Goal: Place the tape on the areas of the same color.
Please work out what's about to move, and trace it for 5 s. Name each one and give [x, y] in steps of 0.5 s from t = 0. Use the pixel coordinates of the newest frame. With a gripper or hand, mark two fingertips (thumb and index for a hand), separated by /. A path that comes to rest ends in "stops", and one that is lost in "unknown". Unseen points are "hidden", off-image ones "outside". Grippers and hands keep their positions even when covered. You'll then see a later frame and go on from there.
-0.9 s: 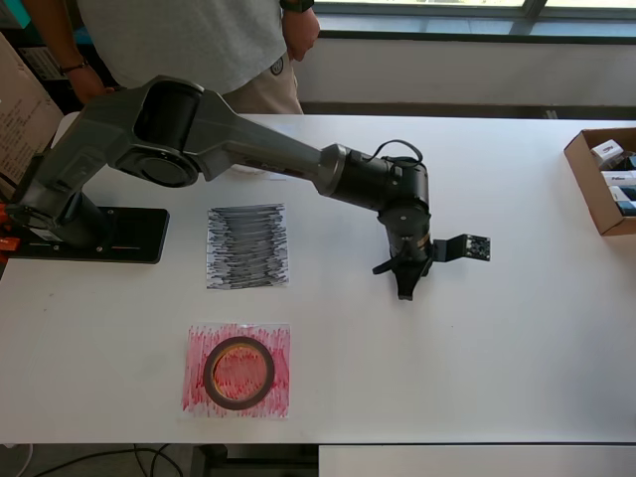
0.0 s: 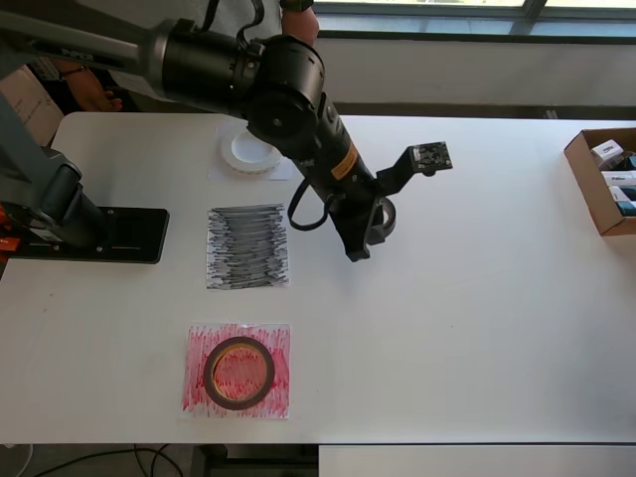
small black tape roll: [376, 218] [294, 216] [253, 235] [248, 241] stops
human hand on the left: [111, 93]/[120, 105] outside outside outside outside outside outside [225, 102]/[217, 111] [246, 91]/[238, 96] [255, 103]/[247, 109] [218, 76]/[217, 106]
human hand on the right: [292, 53]/[301, 56] [291, 57]/[299, 60] [290, 59]/[299, 61] [288, 62]/[297, 64] [290, 62]/[299, 64] [314, 66]/[323, 68] [355, 72]/[363, 75] [396, 79]/[403, 82] [408, 94]/[417, 98] [412, 95]/[421, 99] [411, 100]/[420, 105]
robot's right gripper: [378, 229]/[379, 233] [298, 225]/[299, 229] [256, 243]/[257, 247] [254, 247]/[255, 251] [254, 249]/[255, 253] [251, 251]/[252, 254] [251, 246]/[254, 258] [253, 228]/[256, 240] [206, 152]/[211, 161] [153, 125]/[153, 128] [134, 118]/[133, 118]

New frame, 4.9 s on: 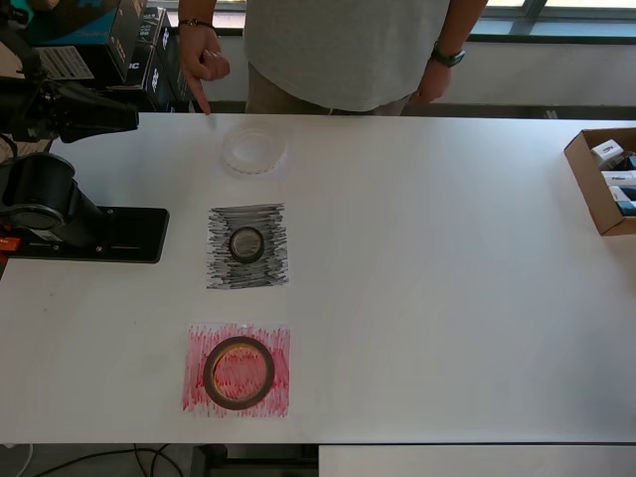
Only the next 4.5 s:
human hand on the left: [210, 77]/[209, 113] [253, 73]/[250, 79] [246, 86]/[240, 93] [248, 82]/[241, 89] [250, 84]/[244, 91] [246, 81]/[240, 88] [248, 85]/[242, 92] stops
robot's right gripper: [135, 115]/[135, 115] [118, 107]/[118, 107] [113, 106]/[112, 106] [133, 111]/[132, 111] [150, 125]/[150, 125] [160, 134]/[160, 134] [160, 134]/[160, 134] [165, 142]/[165, 142] [172, 157]/[172, 157] [171, 155]/[171, 155]

